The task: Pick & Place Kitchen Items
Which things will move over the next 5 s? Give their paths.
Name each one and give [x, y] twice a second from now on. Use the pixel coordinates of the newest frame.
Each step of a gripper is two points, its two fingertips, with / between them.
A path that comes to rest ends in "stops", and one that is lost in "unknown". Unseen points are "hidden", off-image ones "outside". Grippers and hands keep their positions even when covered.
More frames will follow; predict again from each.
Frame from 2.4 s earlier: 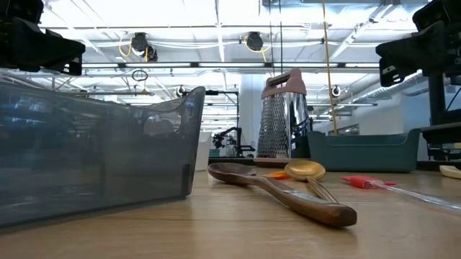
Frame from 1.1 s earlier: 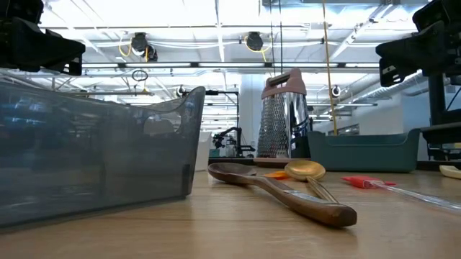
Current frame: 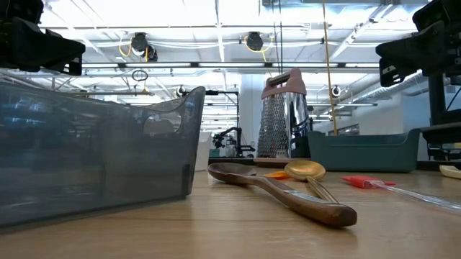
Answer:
robot's left gripper: [83, 48]/[80, 47] [83, 48]/[80, 47] [84, 42]/[81, 41] [96, 32]/[93, 30] [98, 21]/[94, 18] [119, 5]/outside [104, 50]/[99, 38] [47, 111]/[50, 108] [34, 132]/[36, 133] [8, 148]/[6, 152] [1, 171]/[1, 176]
robot's right gripper: [380, 65]/[380, 65] [379, 52]/[379, 52] [367, 35]/[366, 35] [366, 21]/[359, 29] [355, 20]/[347, 29] outside/[320, 4] [283, 38]/[278, 45] [281, 46]/[277, 55] stops

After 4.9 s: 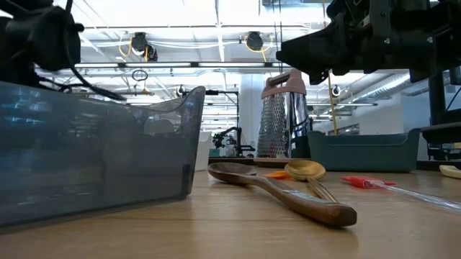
light wooden utensil: hidden hidden hidden hidden [93, 95] [135, 96] hidden hidden hidden hidden hidden
robot's left gripper: outside [2, 173]/[2, 175] [11, 173]/[13, 174] [43, 133]/[44, 134] [108, 89]/[110, 89] [140, 109]/[141, 108] [132, 133]/[134, 132] [147, 131]/[149, 131] [155, 129]/[157, 128] [154, 130]/[158, 128] [152, 111]/[154, 108]

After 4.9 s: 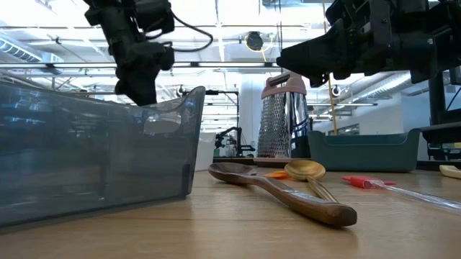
carving fork with pale wooden handle: [457, 173] [457, 173] [457, 173] [457, 173] [457, 173] [457, 173] [457, 173] [458, 175] [454, 176] [374, 151] [290, 100]
robot's left gripper: [153, 115]/[156, 112] [145, 101]/[146, 97] [146, 100]/[146, 97] [149, 100]/[151, 98] [168, 91]/[171, 89] [182, 80]/[185, 77] [182, 82]/[185, 79] [181, 83]/[184, 80] [182, 82]/[184, 80] [182, 82]/[184, 80] [171, 86]/[171, 84]
robot's right gripper: [281, 53]/[277, 61] [282, 56]/[277, 62] [294, 32]/[287, 37] [361, 53]/[335, 71] outside/[440, 159] [447, 114]/[411, 123] outside/[457, 155] outside/[453, 174] outside [376, 155]/[373, 153] [263, 101]/[262, 101]

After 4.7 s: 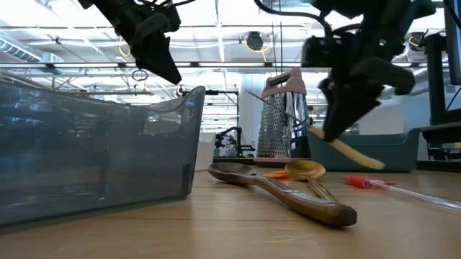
carving fork with pale wooden handle: [321, 135] [268, 77] [215, 20] [213, 14] [210, 9] [208, 4] [208, 7] [198, 28] [166, 76] [139, 94] [124, 103]
robot's left gripper: [179, 83]/[181, 80] [163, 89]/[163, 87] [173, 75]/[173, 73] [204, 28]/[204, 25] [213, 5]/outside outside outside [203, 30]/[204, 29] [149, 91]/[150, 90] [116, 94]/[117, 91] [105, 94]/[107, 90]
robot's right gripper: [323, 137]/[322, 136] [241, 77]/[241, 76] [217, 3]/[217, 5] [215, 1]/[216, 3] outside outside outside [215, 23]/[218, 29] [223, 55]/[226, 61] stops

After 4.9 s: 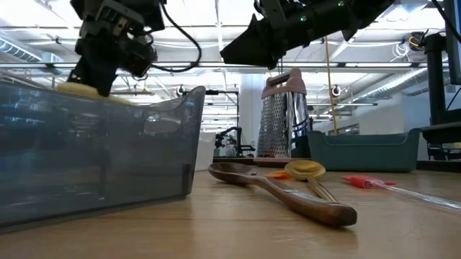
robot's left gripper: [98, 101]/[101, 97] [98, 89]/[101, 86] [94, 107]/[96, 106] [119, 122]/[121, 121] [126, 124]/[129, 123] [136, 127]/[138, 126] [137, 129]/[142, 128] [142, 112]/[144, 111] [153, 92]/[156, 91] [166, 90]/[168, 90] [171, 89]/[173, 88]
robot's right gripper: [223, 54]/[225, 60] [223, 55]/[225, 59] [223, 55]/[225, 60] [223, 56]/[226, 60] [223, 56]/[226, 60] [223, 56]/[226, 60] [223, 56]/[226, 60] [234, 69]/[234, 74] [340, 104]/[347, 112] outside outside

